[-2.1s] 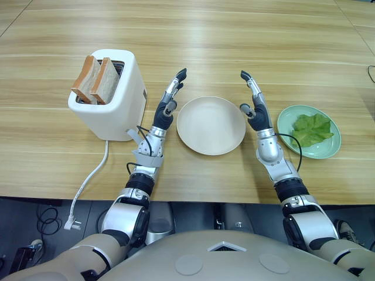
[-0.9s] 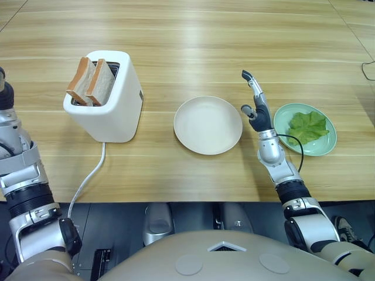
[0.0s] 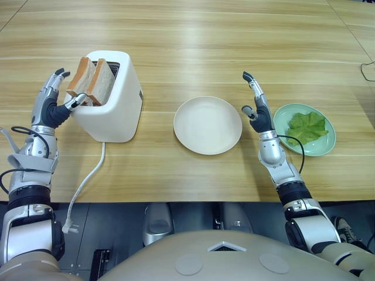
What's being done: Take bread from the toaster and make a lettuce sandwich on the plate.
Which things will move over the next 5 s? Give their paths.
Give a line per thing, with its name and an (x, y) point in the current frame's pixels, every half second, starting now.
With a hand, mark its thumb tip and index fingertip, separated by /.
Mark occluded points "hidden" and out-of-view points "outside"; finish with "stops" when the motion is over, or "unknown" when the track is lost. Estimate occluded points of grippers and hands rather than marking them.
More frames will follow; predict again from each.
slice of white bread: (84, 84) (87, 83) (90, 76) (79, 63) (64, 42) (143, 57) (213, 102) (212, 123) (214, 126) stops
slice of white bread: (102, 85) (103, 84) (110, 83) (112, 83) (110, 82) (112, 81) stops
green lettuce leaf: (306, 128) (306, 128) (306, 128) (306, 128) (306, 128) (309, 130) (312, 131) (313, 131) (313, 129) (311, 124) (299, 105)
white toaster: (105, 97) (106, 97) (111, 96) (111, 96) (111, 96) (114, 95) stops
mint green plate: (305, 129) (305, 129) (305, 129) (305, 129) (305, 129) (307, 131) (310, 132) (311, 132) (313, 132) stops
hand on the left: (85, 95)/(64, 70) (86, 94)/(72, 82) (81, 84)/(70, 71) (63, 58)/(49, 47) (42, 23)/(21, 10) (127, 34)/(114, 24) (221, 88)/(220, 72) (224, 111)/(224, 100) (228, 111)/(224, 100) (226, 106)/(221, 94) (203, 82)/(212, 58)
hand on the right: (244, 108)/(244, 73) (244, 108)/(244, 73) (244, 108)/(244, 73) (244, 108)/(244, 73) (244, 108)/(244, 73) (273, 104)/(279, 70) (305, 111)/(320, 83) (297, 140)/(316, 123) (304, 139)/(315, 125) (308, 134)/(313, 121) (301, 111)/(306, 99)

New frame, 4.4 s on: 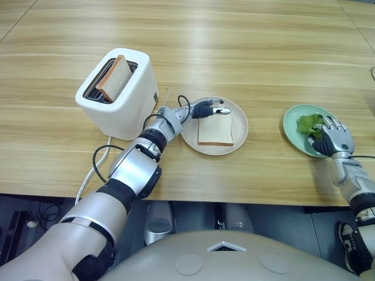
slice of white bread: (215, 128) (214, 128) (213, 128) (211, 128) (209, 128) stops
slice of white bread: (115, 81) (114, 80) (112, 80) (110, 80) (108, 81) (108, 81) (108, 81) (106, 77) (105, 65) (103, 52) (145, 68)
green lettuce leaf: (313, 128) (301, 109) (289, 91) (234, 94) (208, 117) (205, 127) stops
white toaster: (118, 94) (116, 94) (115, 94) (114, 94) (112, 95) stops
mint green plate: (315, 131) (314, 130) (313, 129) (311, 128) (308, 127) stops
hand on the left: (230, 111)/(223, 101) (207, 87)/(214, 65) (185, 63)/(204, 29) (136, 60)/(134, 4) (108, 73)/(87, 24) (108, 98)/(91, 67) (106, 96)/(92, 78) (98, 79)/(86, 65) (89, 58)/(77, 46) (80, 37)/(68, 27) (123, 52)/(114, 45)
hand on the right: (309, 138)/(314, 126) (303, 116)/(308, 104) (296, 94)/(301, 81) (239, 98)/(240, 85) (212, 128)/(210, 113) (205, 143)/(203, 117) (203, 149)/(201, 115) (204, 147)/(203, 111) (207, 144)/(207, 107) (210, 140)/(211, 103) (227, 132)/(232, 94)

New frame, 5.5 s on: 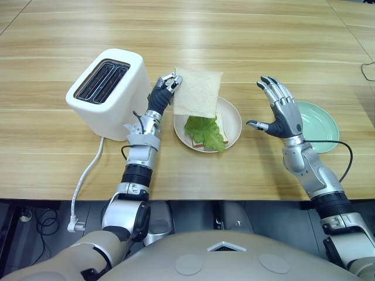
slice of white bread: (197, 93) (202, 111) (212, 121) (203, 101) (205, 107) (210, 118) (209, 123) (210, 125) (211, 125) (212, 123) (208, 118)
green lettuce leaf: (205, 130) (205, 130) (211, 129) (213, 133) (215, 135) (216, 135) (218, 137) (218, 137) (218, 137) (221, 139) (221, 133)
mint green plate: (308, 127) (308, 127) (308, 127) (308, 127) (310, 128) (311, 130) (313, 131) stops
hand on the left: (180, 78)/(175, 74) (187, 99)/(182, 97) (200, 109)/(195, 105) (191, 84)/(187, 77) (201, 89)/(199, 81) (216, 102)/(215, 93) (214, 108)/(212, 99) (221, 97)/(214, 84) (219, 75)/(209, 54) (202, 91)/(205, 79) (195, 116)/(200, 108)
hand on the right: (247, 123)/(257, 83) (231, 133)/(237, 93) (213, 150)/(212, 108) (236, 134)/(241, 85) (227, 145)/(227, 98) (210, 163)/(203, 119) (203, 168)/(196, 133) (202, 166)/(197, 134) (202, 164)/(197, 133) (242, 148)/(227, 104) (240, 146)/(228, 113)

